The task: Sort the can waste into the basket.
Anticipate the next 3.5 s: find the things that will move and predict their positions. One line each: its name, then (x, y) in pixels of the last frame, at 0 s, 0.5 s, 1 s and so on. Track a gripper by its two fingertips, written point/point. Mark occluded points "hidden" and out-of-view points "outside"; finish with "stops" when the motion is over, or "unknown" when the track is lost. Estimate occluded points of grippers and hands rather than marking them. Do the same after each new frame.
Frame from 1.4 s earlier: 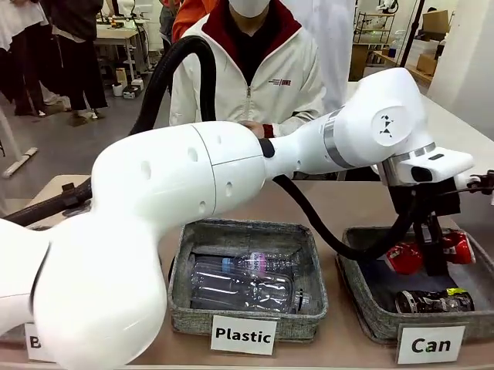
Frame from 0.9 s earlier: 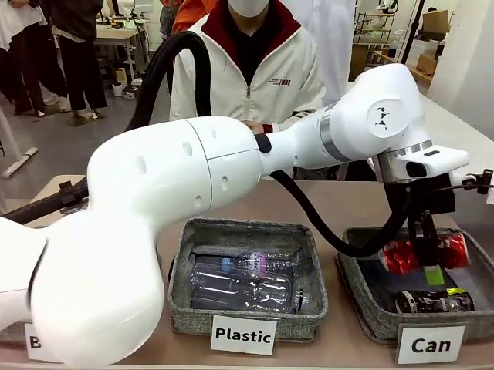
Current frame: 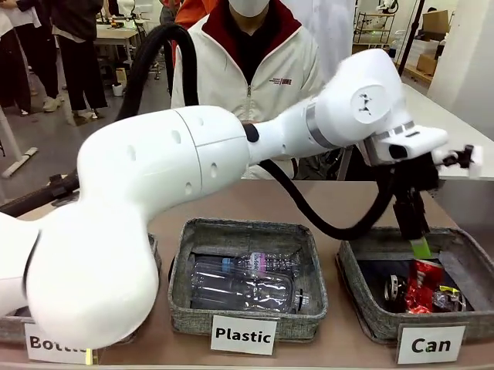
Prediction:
left gripper: (423, 257)/(415, 238) (370, 174)/(356, 160) (322, 133)/(298, 151) (275, 124)/(252, 165) (187, 112)/(176, 148) (89, 123)/(92, 166) (104, 115)/(106, 156) (104, 116)/(105, 158)
right gripper: outside outside outside (475, 170)/(485, 216) (447, 155)/(450, 205) (359, 134)/(356, 190) (368, 128)/(364, 185) (368, 128)/(364, 185)

